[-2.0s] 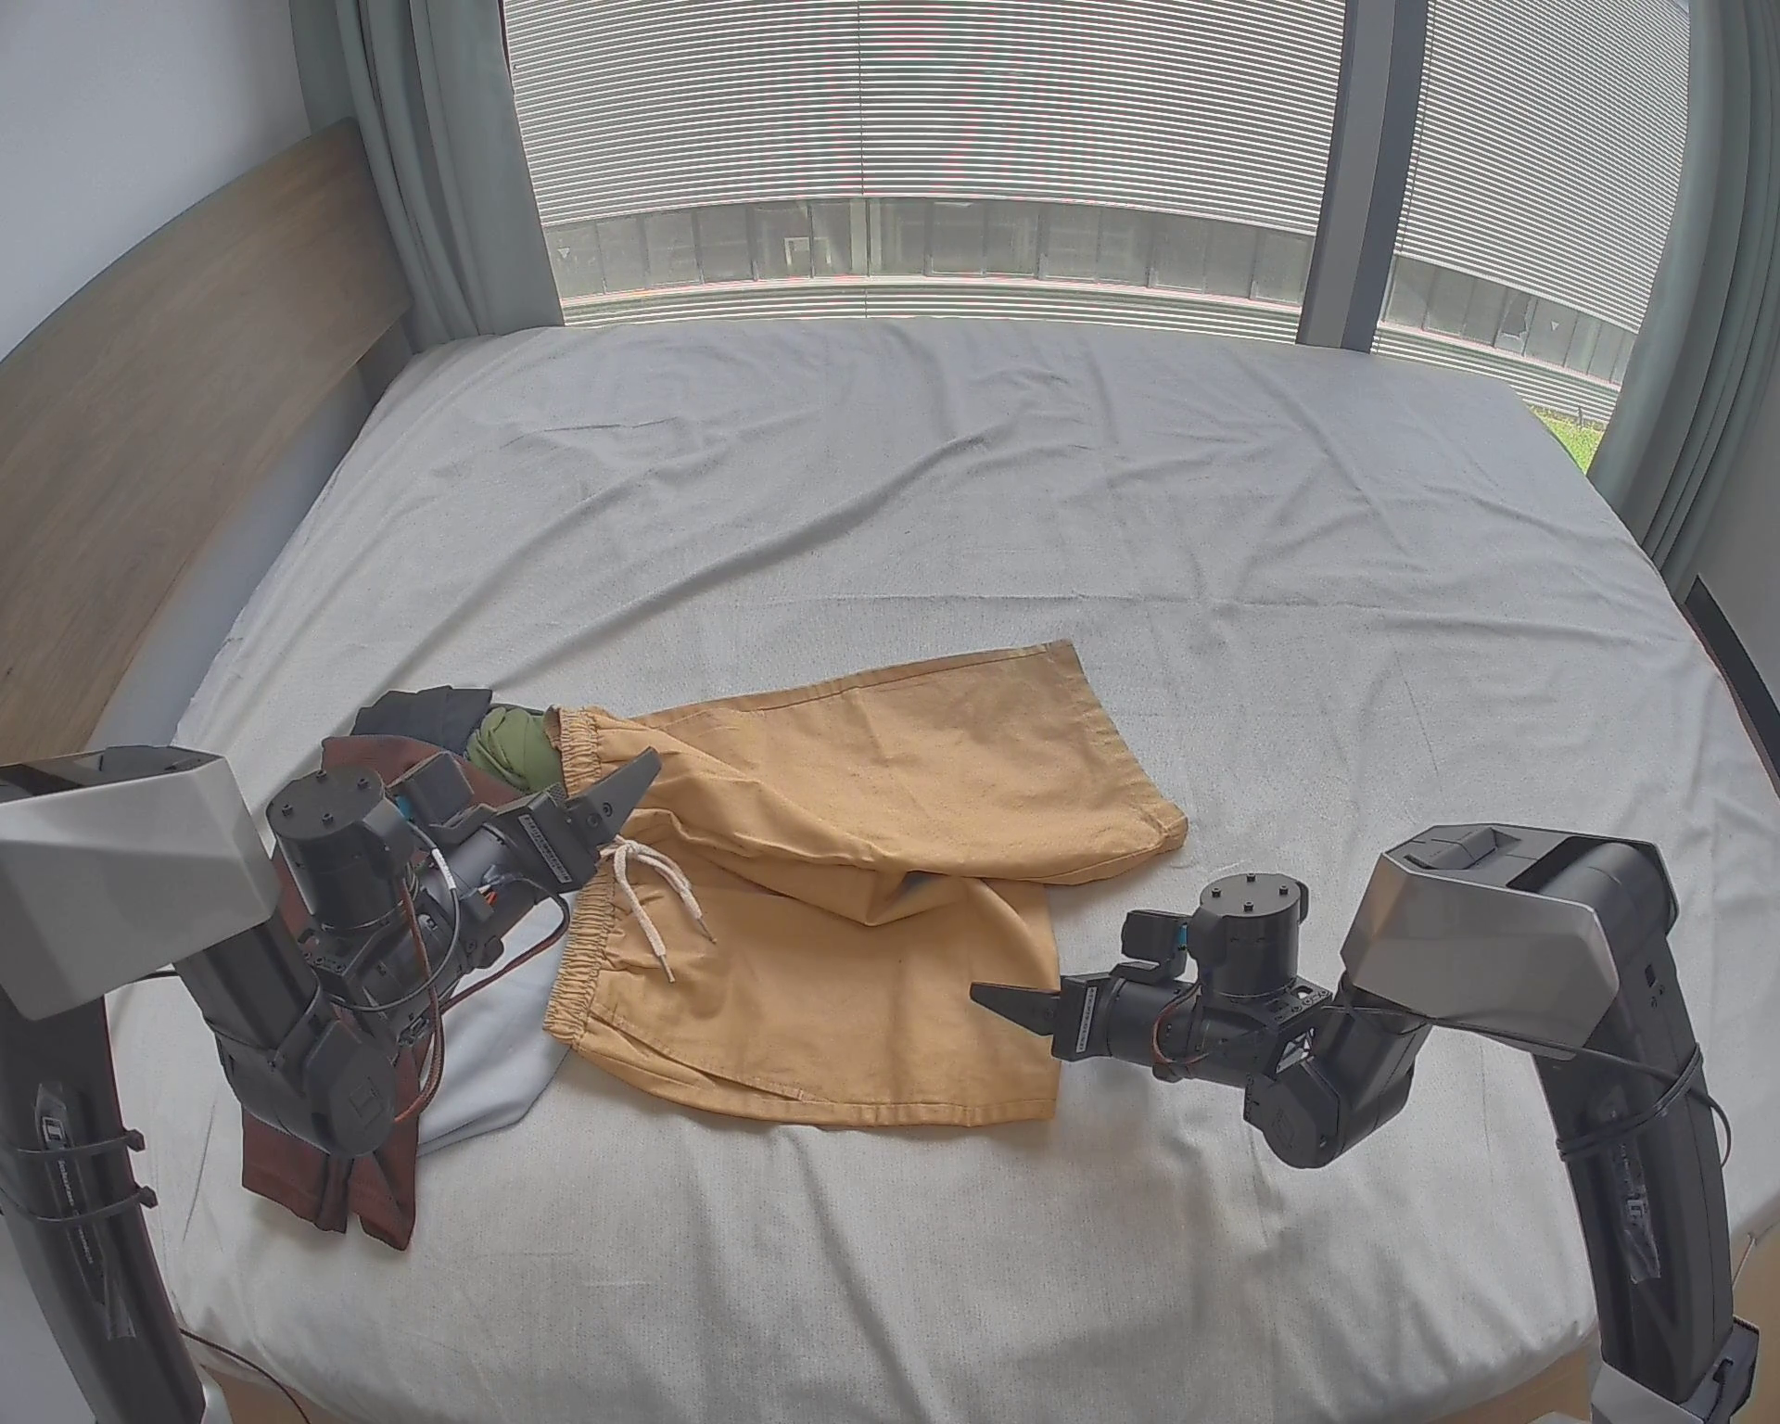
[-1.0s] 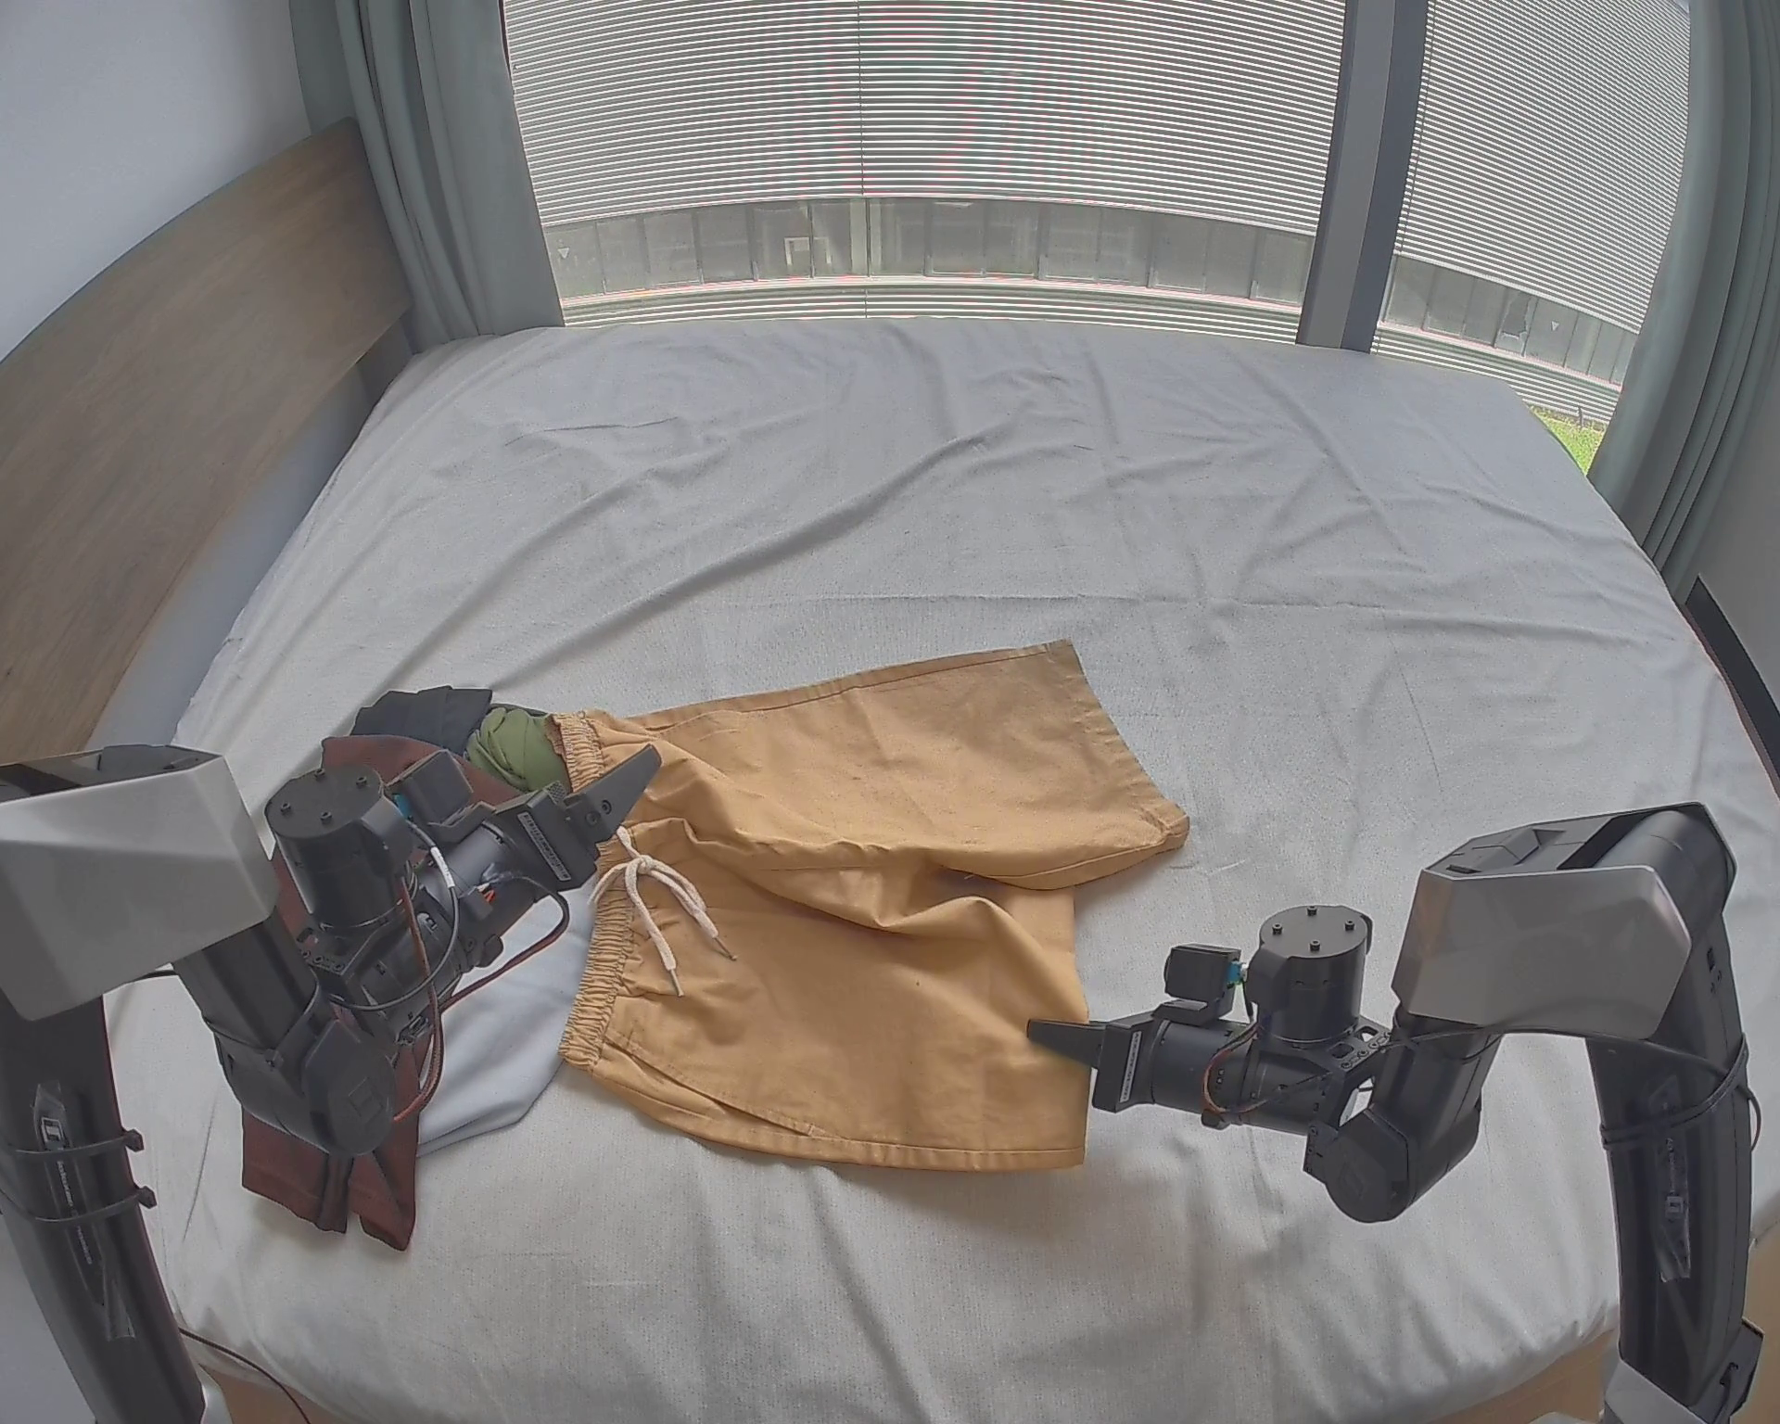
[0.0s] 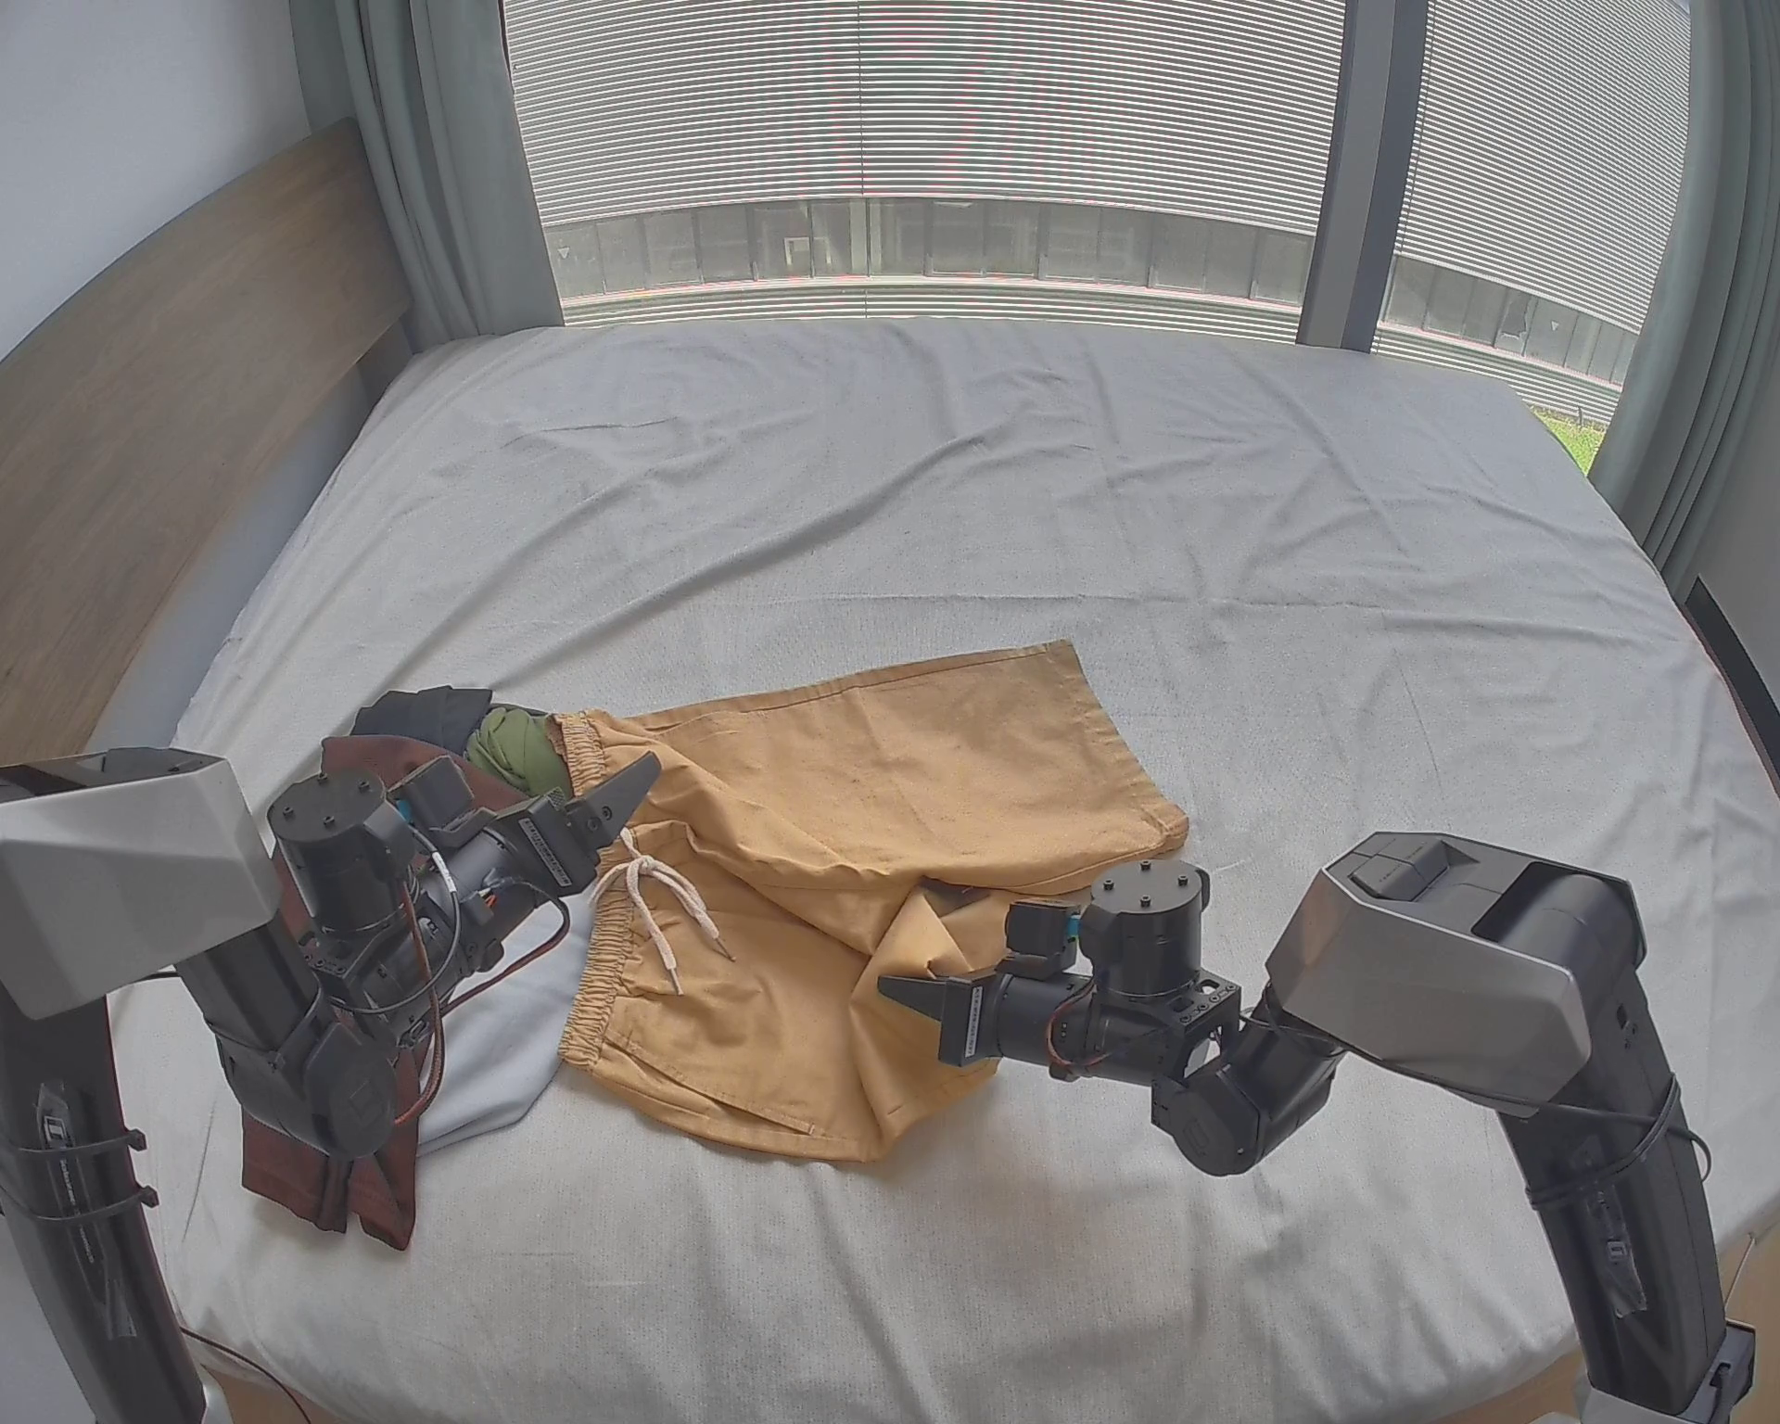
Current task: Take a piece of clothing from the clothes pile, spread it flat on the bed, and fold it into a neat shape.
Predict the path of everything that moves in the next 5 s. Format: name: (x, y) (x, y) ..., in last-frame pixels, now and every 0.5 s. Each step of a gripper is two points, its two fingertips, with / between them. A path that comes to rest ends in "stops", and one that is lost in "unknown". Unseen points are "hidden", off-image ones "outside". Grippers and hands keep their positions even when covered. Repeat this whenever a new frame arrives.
robot's right gripper: (886, 973)/(891, 972) (855, 1016)/(944, 996) (902, 1069)/(993, 1035) (826, 1078)/(922, 1037) (772, 1012)/(868, 982) (724, 1012)/(819, 991) (708, 1047)/(802, 1027) (777, 1033)/(875, 1019) (805, 1069)/(903, 1056) (776, 1086)/(876, 1075) (778, 1045)/(878, 1044)

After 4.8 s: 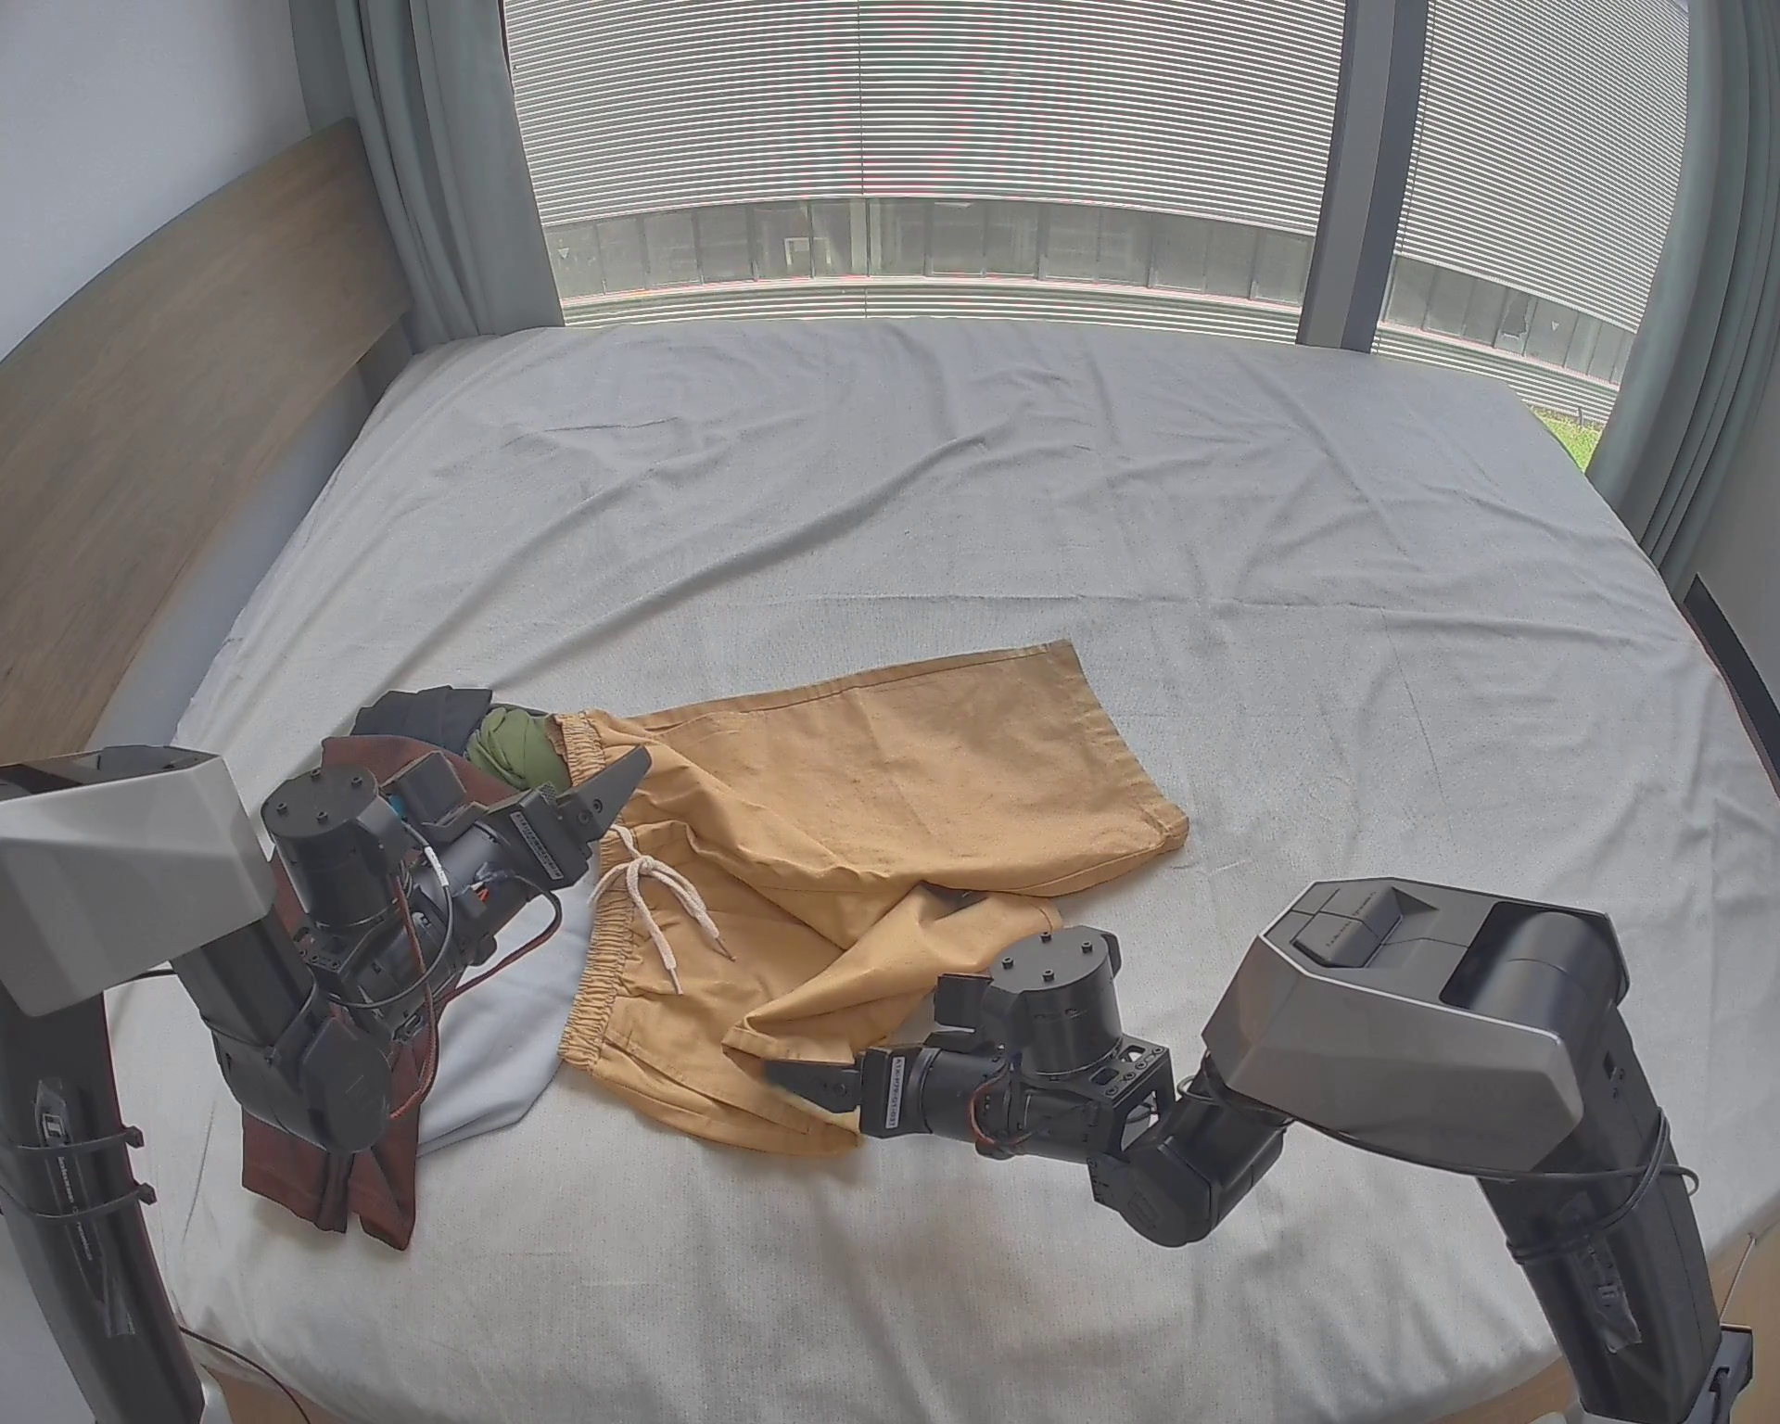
tan drawstring shorts: (832, 870) (832, 870) (832, 870) (834, 873) (837, 876) (845, 882) (855, 890) (868, 888) (879, 880) stops
robot's right gripper: (770, 1056)/(872, 1049) (776, 1043)/(876, 1050) (749, 1053)/(848, 1072) (801, 1085)/(909, 1063) (837, 1061)/(932, 1034) (901, 1041)/(907, 1039) (1054, 997)/(1061, 996) (1156, 951)/(1162, 950) (1212, 909)/(1219, 907) (1226, 844)/(1233, 842) (1251, 829)/(1258, 827)

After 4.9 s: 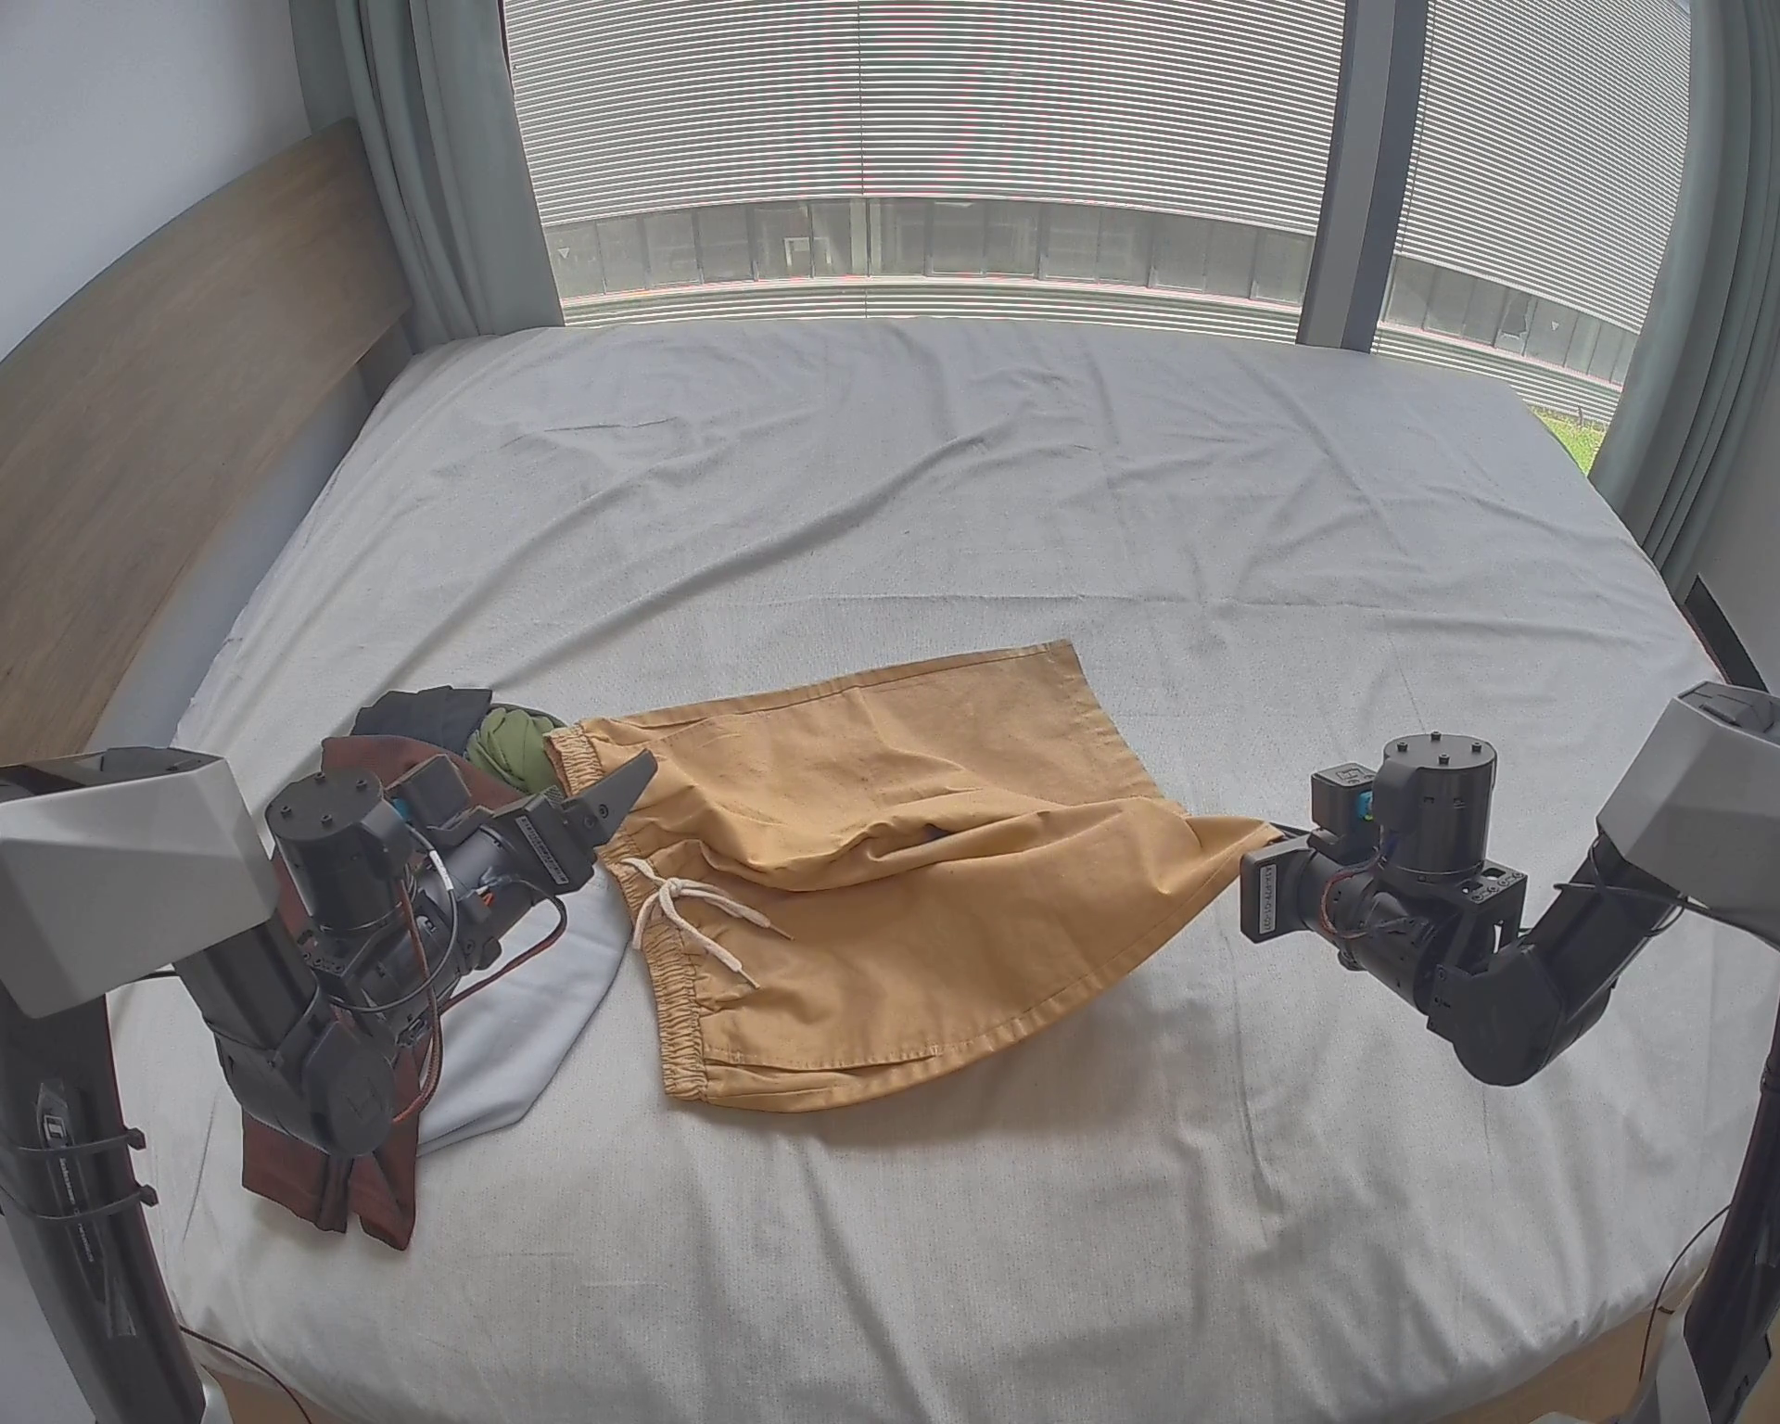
robot's right gripper: (1256, 823)/(1263, 822) (1128, 878)/(1135, 875) (956, 920)/(963, 918) (872, 956)/(879, 954) (833, 998)/(882, 981) (815, 1002)/(934, 966) (1014, 930)/(1126, 920) (1043, 967)/(1148, 939) (1003, 937)/(1107, 913) (959, 907)/(1064, 896) (962, 896)/(1040, 898)

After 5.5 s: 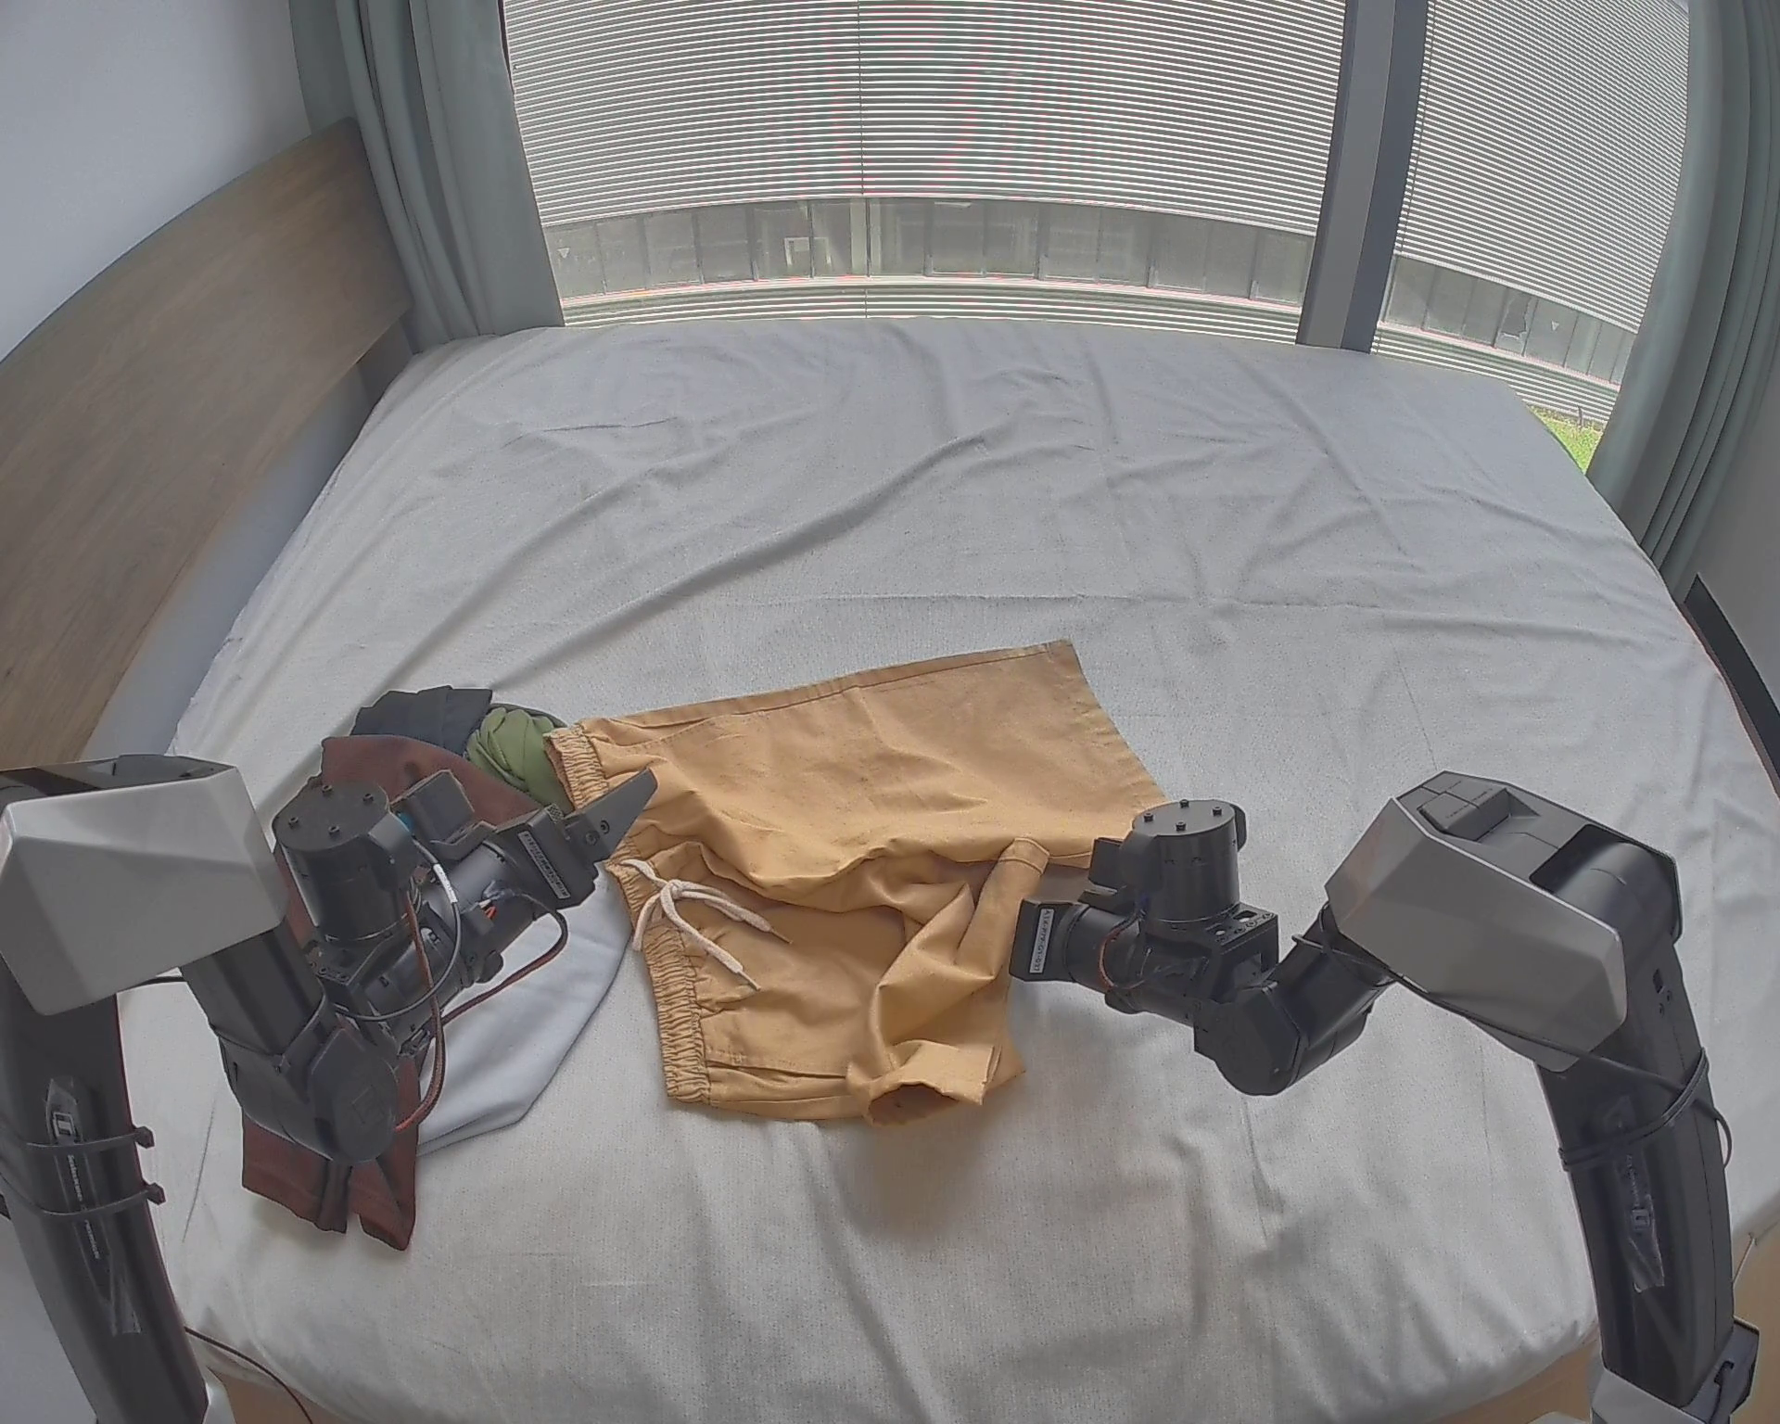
tan drawstring shorts: (862, 868) (881, 886) (898, 890) stops
robot's left gripper: (558, 809)/(647, 778) (559, 809)/(649, 778) (561, 810)/(651, 779) (562, 811)/(652, 780) (568, 819)/(659, 790) (572, 903)/(664, 877) (606, 1004)/(703, 985) (626, 1058)/(722, 1041) (663, 1063)/(756, 1042) (677, 1067)/(765, 1043) (714, 1053)/(722, 1051)
robot's right gripper: (1005, 901)/(1010, 901) (1092, 914)/(1097, 914) (1186, 894)/(1192, 894) (1206, 857)/(1211, 857) (1172, 826)/(1232, 830) (1125, 830)/(1236, 833) (1076, 847)/(1181, 848) (1068, 856)/(1170, 857) (1068, 859)/(1171, 860) (1069, 852)/(1171, 853) (1071, 887)/(1173, 886)

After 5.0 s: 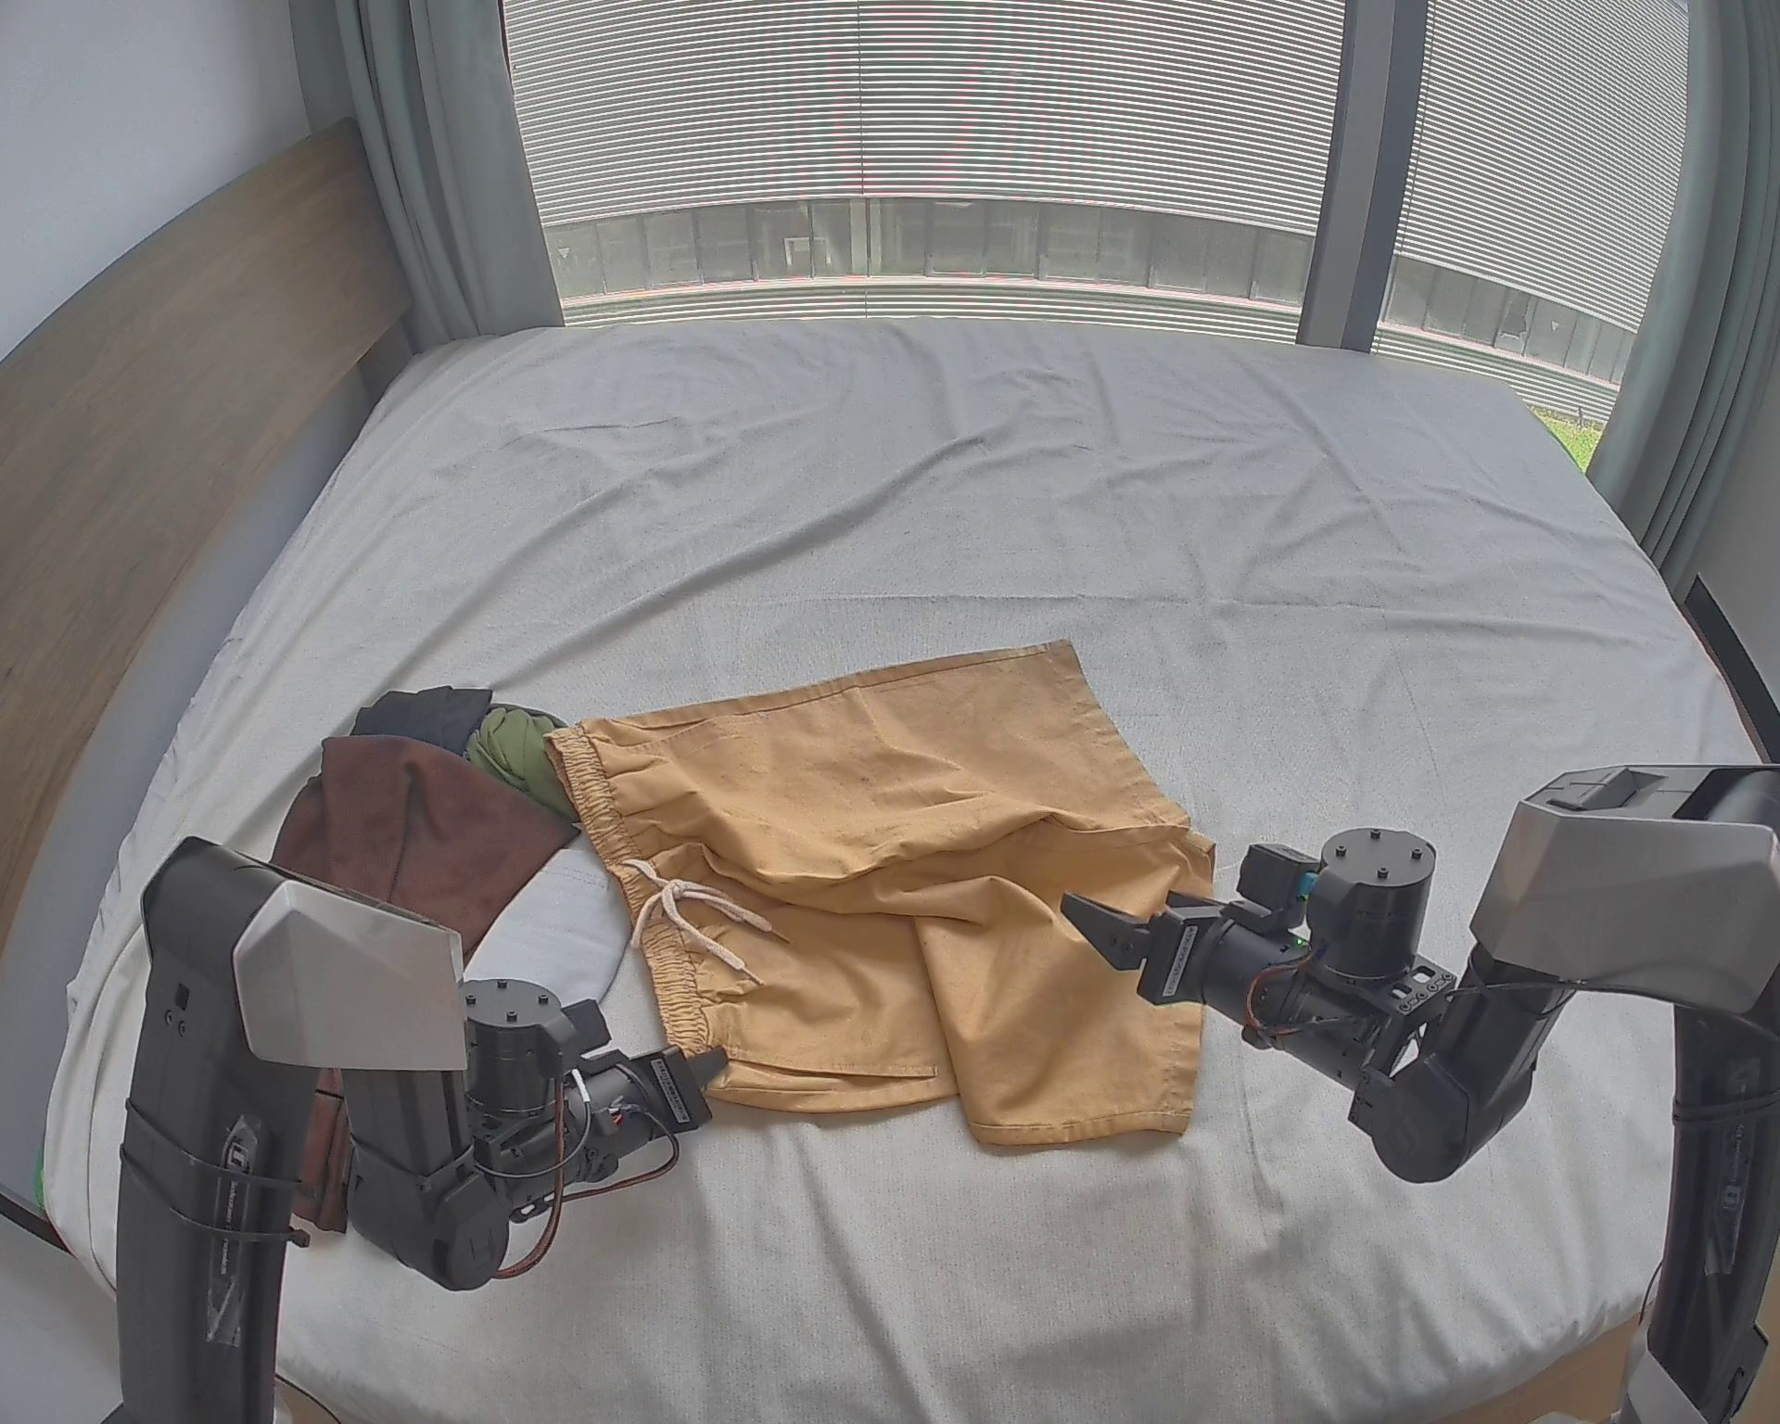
tan drawstring shorts: (907, 890) (907, 889) (907, 887) (907, 887) (907, 887) (907, 884) (905, 887) (898, 899) (892, 925) (890, 962) (890, 976)
robot's left gripper: (714, 1053)/(722, 1051) (692, 1032)/(699, 1030) (690, 1025)/(698, 1023) (687, 1018)/(695, 1015) (688, 1012)/(696, 1009) (689, 1012)/(697, 1010) (688, 1016)/(696, 1013) (682, 1022)/(689, 1020) (643, 1097)/(652, 1096) (606, 1141)/(615, 1141) (593, 1169)/(602, 1169)
robot's right gripper: (1071, 887)/(1173, 886) (1083, 1023)/(1184, 1021) (1120, 1082)/(1218, 1081) (1079, 1106)/(1171, 1123) (1091, 1076)/(1176, 1106) (1105, 1036)/(1185, 1074) (1153, 1067)/(1162, 1072) (1161, 1088)/(1166, 1090) (1201, 1134)/(1206, 1135) (1224, 1166)/(1228, 1167) (1234, 1182)/(1239, 1182)

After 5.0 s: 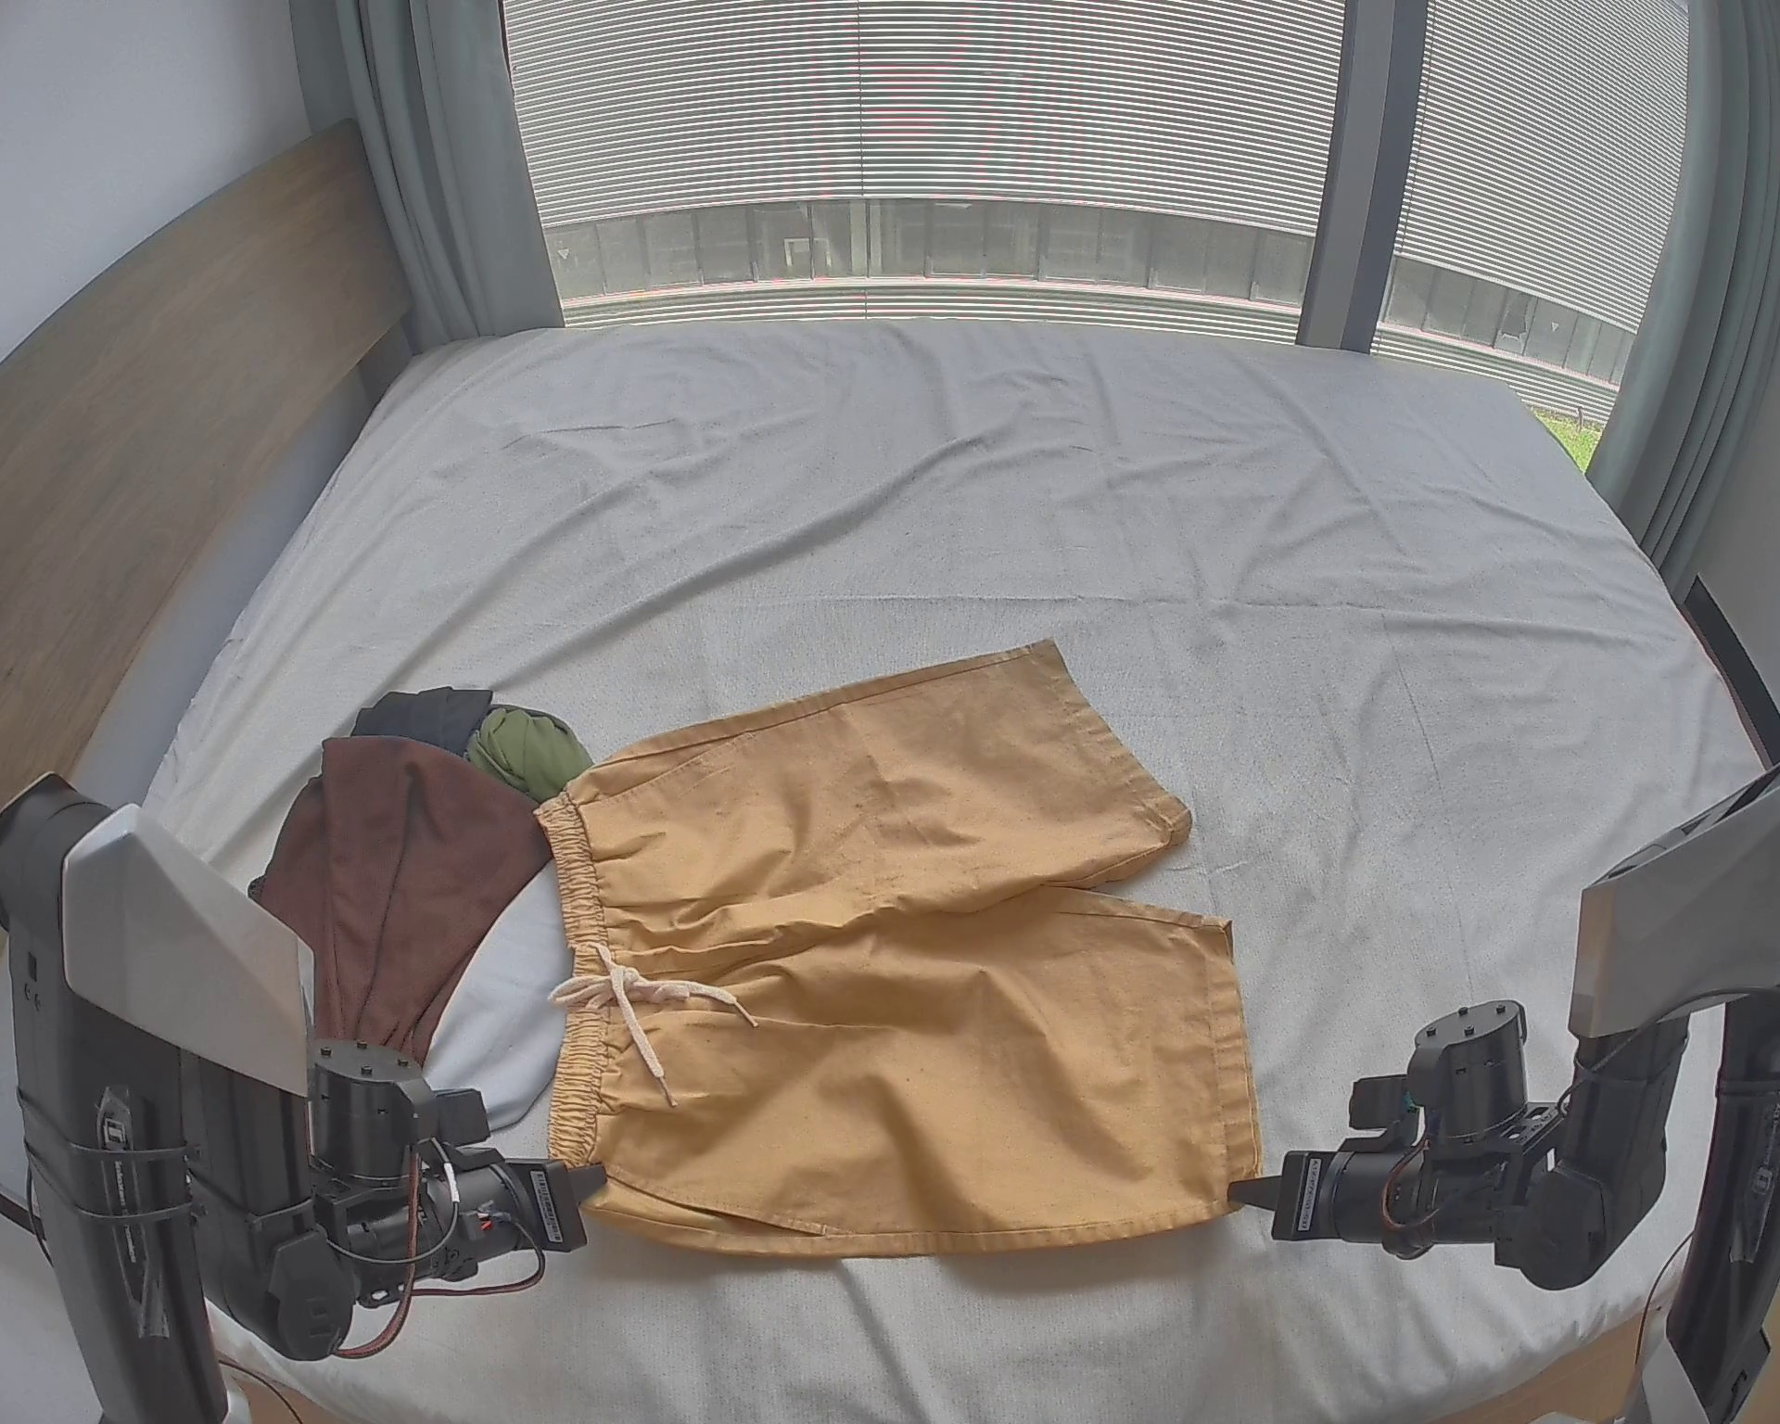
tan drawstring shorts: (890, 976) (890, 965) (882, 916) (887, 877) (901, 851) (908, 826) (915, 815) (912, 808) (904, 798) stops
robot's left gripper: (593, 1169)/(602, 1169) (587, 1117)/(595, 1117) (583, 1006)/(591, 1004) (592, 938)/(599, 935) (585, 909)/(591, 905) (571, 871)/(578, 866) (572, 862)/(579, 856) (560, 848)/(566, 843) (553, 829)/(559, 823) (542, 829)/(548, 823) (554, 818)/(559, 812)
robot's right gripper: (1234, 1182)/(1239, 1182) (1242, 1122)/(1247, 1122) (1247, 973)/(1252, 974) (1249, 894)/(1254, 895) (1240, 811)/(1245, 813) (1239, 692)/(1244, 694) (1220, 647)/(1225, 650) (1193, 617)/(1198, 619) (1177, 593)/(1182, 596) (1151, 575)/(1156, 577) (1121, 570)/(1126, 573)

